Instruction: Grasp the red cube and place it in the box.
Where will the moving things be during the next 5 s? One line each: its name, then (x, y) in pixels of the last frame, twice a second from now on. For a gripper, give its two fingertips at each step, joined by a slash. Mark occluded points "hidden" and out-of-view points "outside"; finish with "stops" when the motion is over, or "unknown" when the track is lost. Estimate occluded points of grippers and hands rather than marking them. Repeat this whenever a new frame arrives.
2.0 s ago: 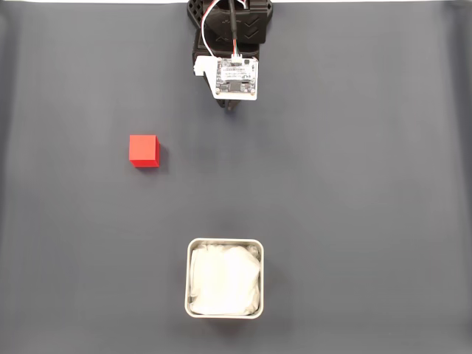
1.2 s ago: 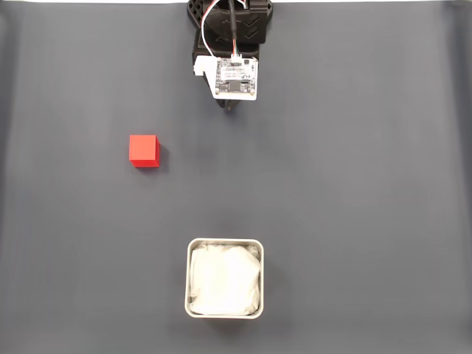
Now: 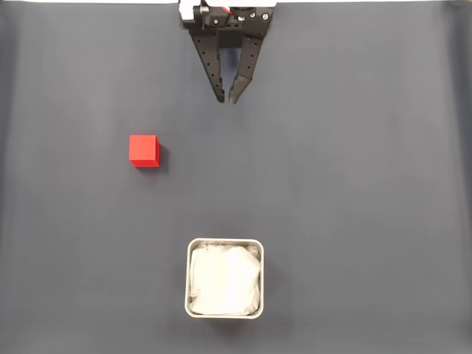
black robot gripper: (222, 102)/(232, 103) (178, 100)/(187, 104) (133, 96)/(140, 103) (121, 94)/(139, 109) (119, 104)/(155, 128) (117, 122)/(160, 148) (120, 130)/(168, 154) (120, 134)/(167, 159) (124, 139)/(172, 163) (127, 142)/(176, 165) (127, 146)/(176, 168)

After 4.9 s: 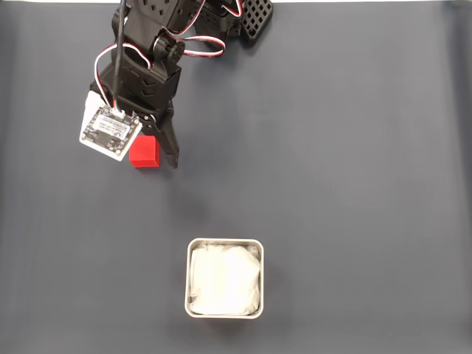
red cube: (145, 150) (145, 150) (147, 152) (150, 154) (150, 155) (150, 155) (150, 156) (151, 163) (153, 173) (163, 188) (186, 210)
black robot gripper: (126, 145)/(175, 168) (129, 147)/(180, 168) (132, 148)/(187, 167) (135, 150)/(192, 168) (136, 151)/(185, 168) (136, 151)/(176, 167) (136, 152)/(167, 165) (136, 160)/(168, 173) (137, 171)/(172, 183) (146, 187)/(184, 198) (168, 211)/(208, 217)

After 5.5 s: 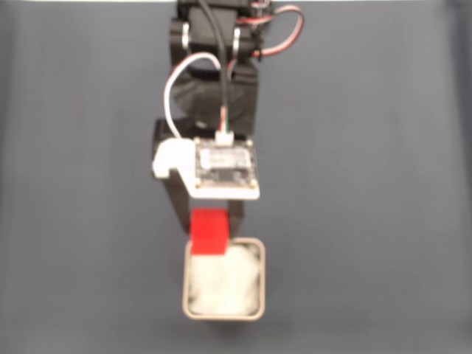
red cube: (209, 232) (221, 257) (222, 264) (224, 270) (226, 276) (217, 290) (223, 279) stops
black robot gripper: (189, 235)/(232, 237) (200, 259)/(242, 265) (202, 265)/(243, 271) (204, 271)/(245, 277) (206, 277)/(248, 282) (208, 285)/(291, 279) (208, 285)/(292, 279) (210, 272)/(270, 269) (220, 208)/(231, 209) (223, 135)/(231, 136) (226, 106)/(233, 108)

